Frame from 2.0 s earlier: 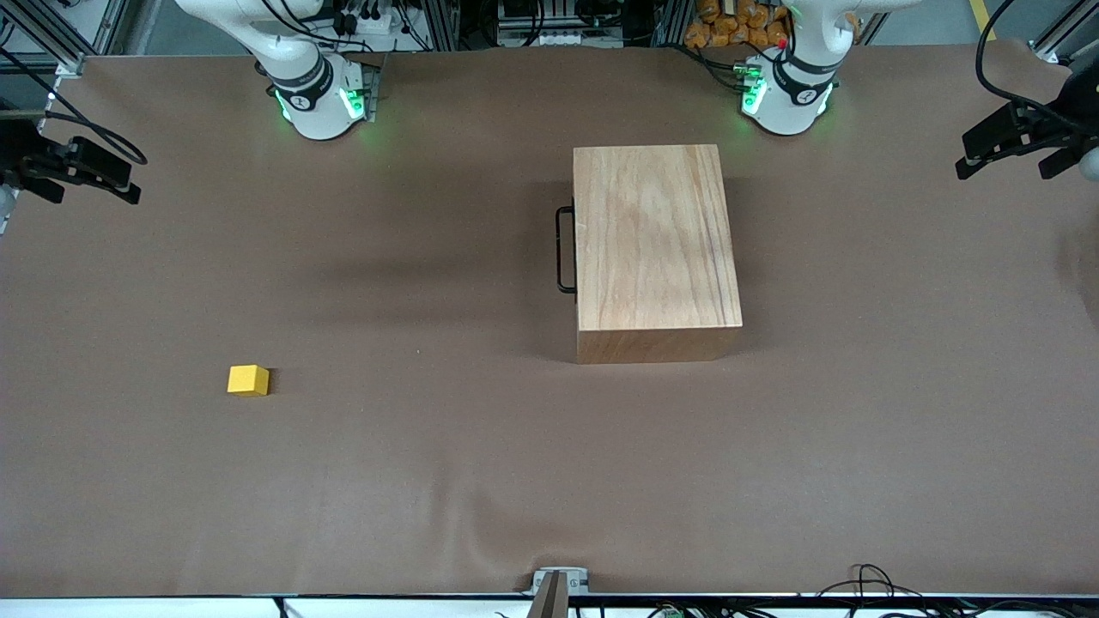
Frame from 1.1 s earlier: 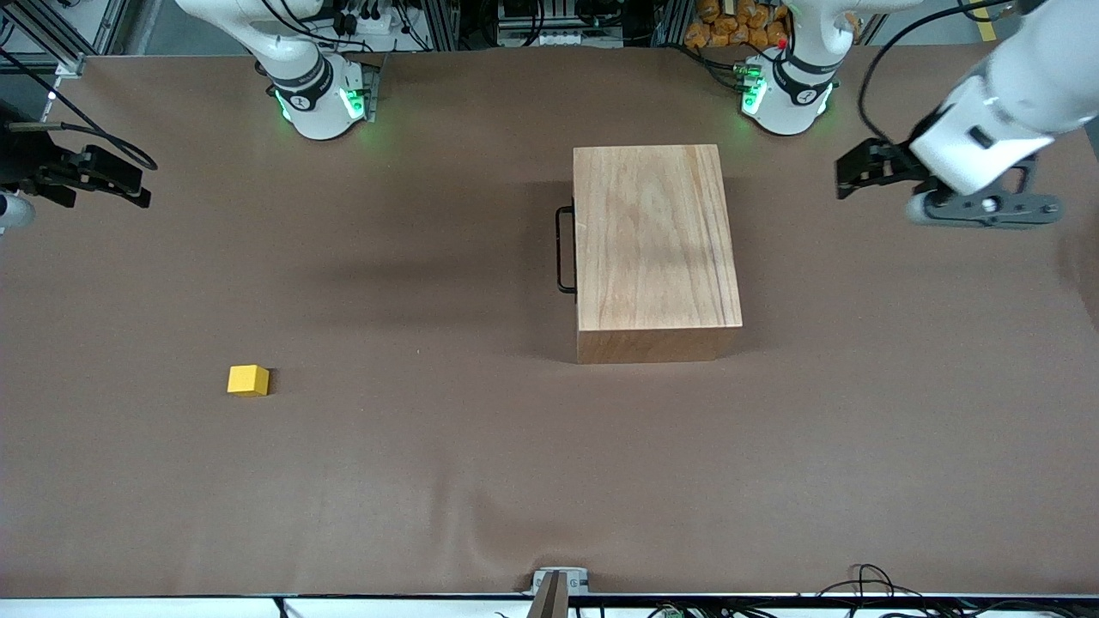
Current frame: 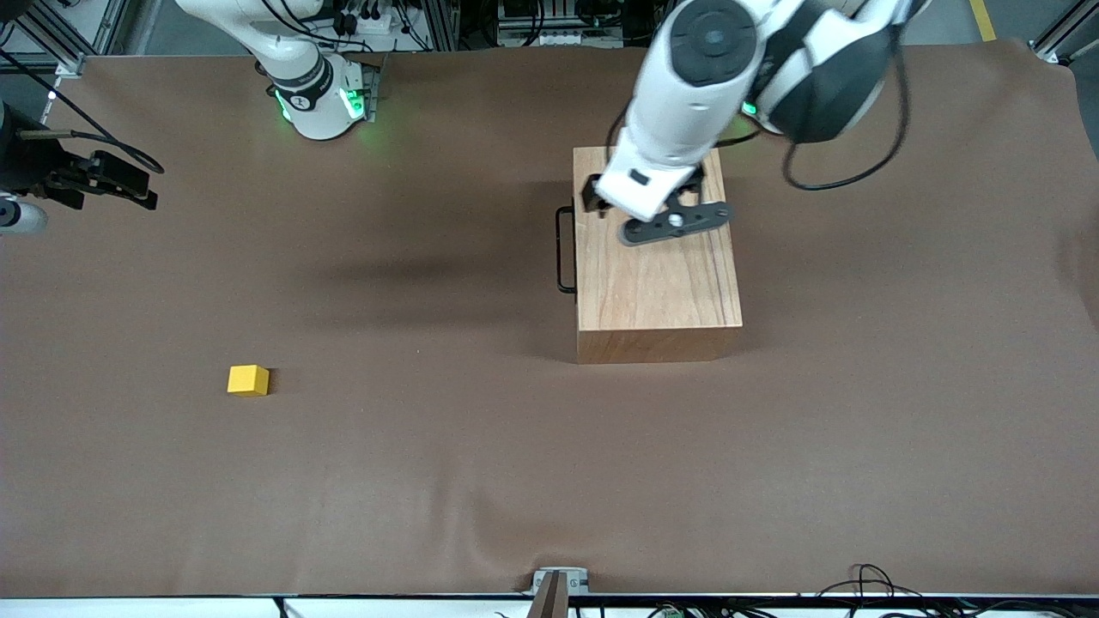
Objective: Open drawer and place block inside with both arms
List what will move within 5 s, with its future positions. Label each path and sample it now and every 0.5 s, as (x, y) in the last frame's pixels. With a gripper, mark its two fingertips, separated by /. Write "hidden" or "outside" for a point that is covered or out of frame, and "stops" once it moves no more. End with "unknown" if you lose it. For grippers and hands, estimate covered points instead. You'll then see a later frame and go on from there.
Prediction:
wooden drawer with black handle: (644, 251) (644, 251) (644, 251) (644, 251) (644, 251) (644, 251) (642, 251) (633, 251) (619, 251) (604, 251) (590, 251)
robot's left gripper: (605, 211)/(666, 199) (525, 221)/(578, 204) (510, 254)/(560, 237) (507, 253)/(555, 239) (520, 256)/(567, 245) (521, 257)/(567, 247) (513, 262)/(559, 253) (499, 265)/(546, 259) (485, 262)/(532, 258) (470, 259)/(517, 257) (458, 260)/(506, 260)
robot's right gripper: (86, 203)/(153, 203) (90, 203)/(157, 203) (90, 204)/(157, 203) (90, 204)/(157, 203) (92, 204)/(158, 204) (99, 205)/(166, 204) (101, 203)/(168, 201) (109, 196)/(175, 195) (104, 203)/(169, 202) (97, 277)/(158, 282) (141, 347)/(193, 353)

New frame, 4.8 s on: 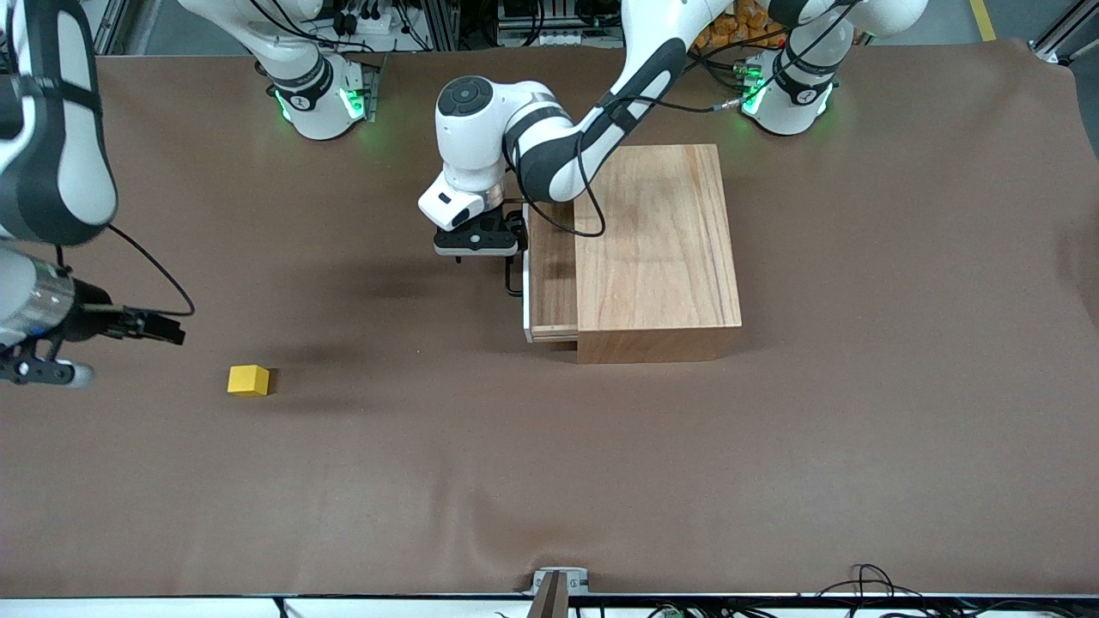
yellow block: (249, 379) (249, 379) (249, 379) (249, 379) (246, 381) (233, 388) (234, 367) (325, 326) (415, 290) (519, 246) (533, 253)
wooden drawer with black handle: (594, 251) (581, 251) stops
robot's left gripper: (459, 259)/(507, 259) (446, 255)/(495, 257) (441, 250)/(490, 253) (428, 247)/(477, 252) (415, 238)/(468, 243) (447, 236)/(505, 235) (527, 247)/(591, 249) (664, 272)/(732, 270) (744, 275)/(815, 278) (831, 273)/(901, 281) (888, 213)/(961, 221)
robot's right gripper: (124, 333)/(180, 338) (172, 361)/(220, 366) (212, 379)/(257, 383) (221, 380)/(265, 378) (232, 381)/(263, 380) (227, 389)/(253, 388) (214, 370)/(244, 367) (314, 322)/(346, 323) (406, 283)/(436, 288) (506, 236)/(537, 237) (517, 246)/(547, 247)

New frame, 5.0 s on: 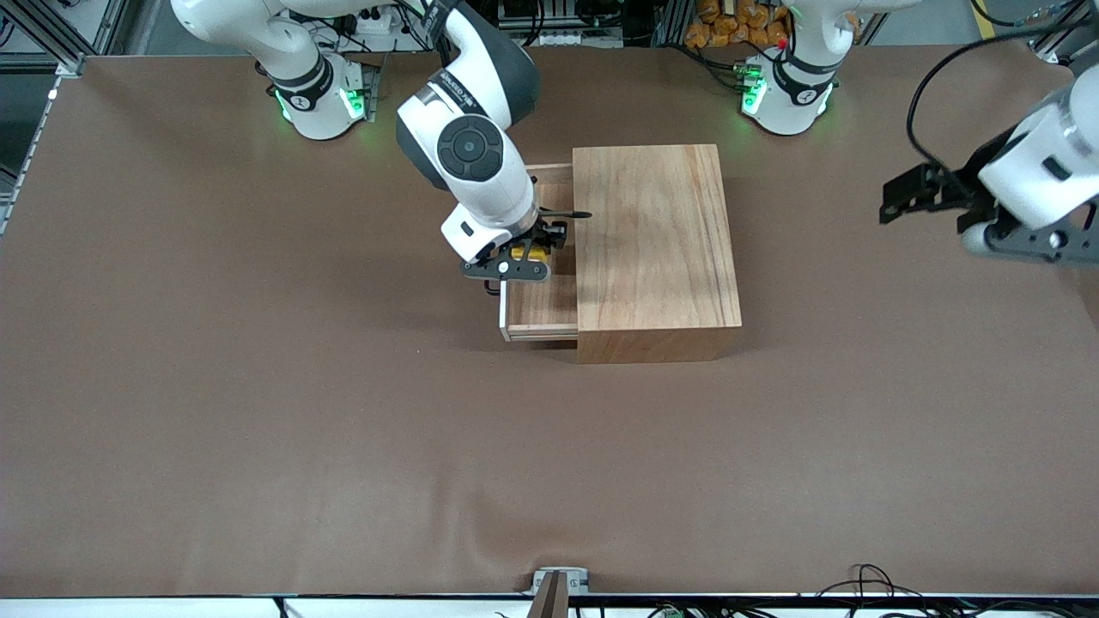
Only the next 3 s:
robot's left gripper: (885, 218)/(958, 226) (916, 153)/(992, 157) (953, 182)/(1030, 182) (961, 186)/(1039, 185) stops
robot's right gripper: (517, 245)/(547, 246) (522, 248)/(553, 249) (506, 250)/(557, 252) (420, 258)/(476, 254) (303, 237)/(365, 229) (159, 237)/(224, 229) (69, 220)/(139, 216)

